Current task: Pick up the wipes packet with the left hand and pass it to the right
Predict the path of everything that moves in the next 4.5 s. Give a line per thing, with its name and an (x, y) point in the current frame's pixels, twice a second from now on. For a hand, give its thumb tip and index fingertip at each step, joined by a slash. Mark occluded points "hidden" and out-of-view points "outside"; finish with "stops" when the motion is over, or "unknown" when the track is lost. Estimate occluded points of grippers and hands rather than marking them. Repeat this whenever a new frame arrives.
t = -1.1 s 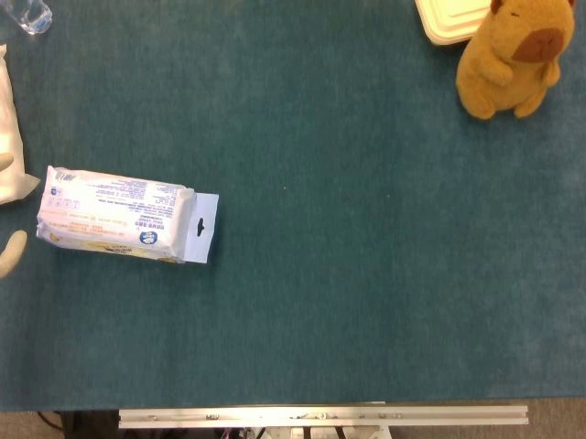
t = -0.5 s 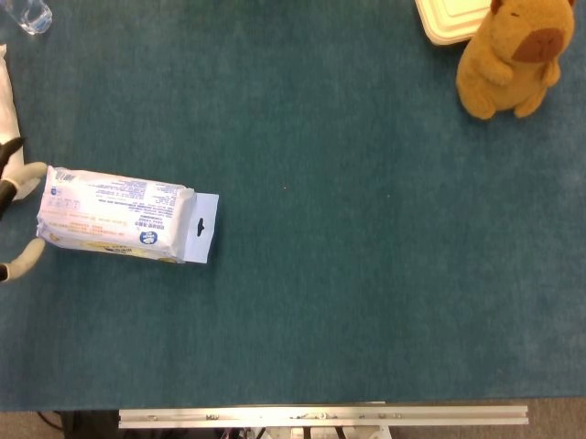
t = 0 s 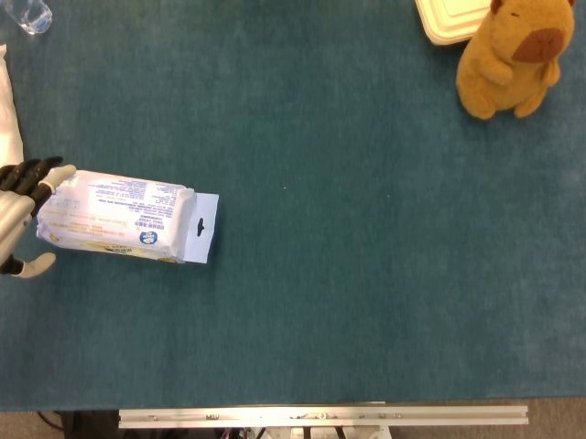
pale blue wipes packet: (125, 216) (125, 216) (125, 218) (145, 228) (194, 228) (239, 224) (270, 214) (278, 213) (280, 211) (295, 202)
left robot hand: (52, 258)/(72, 169) (57, 240)/(85, 157) (70, 240)/(95, 158) (94, 249)/(114, 188) (140, 253)/(160, 188) (183, 252)/(202, 183) (215, 244)/(231, 174) (225, 241)/(241, 171) (214, 243)/(230, 152) (169, 218)/(175, 117)
right robot hand: outside outside outside outside (538, 217)/(545, 97) (452, 233)/(433, 122) (374, 257)/(335, 154) (340, 254)/(296, 167) (337, 246)/(296, 170) (356, 241)/(317, 165)

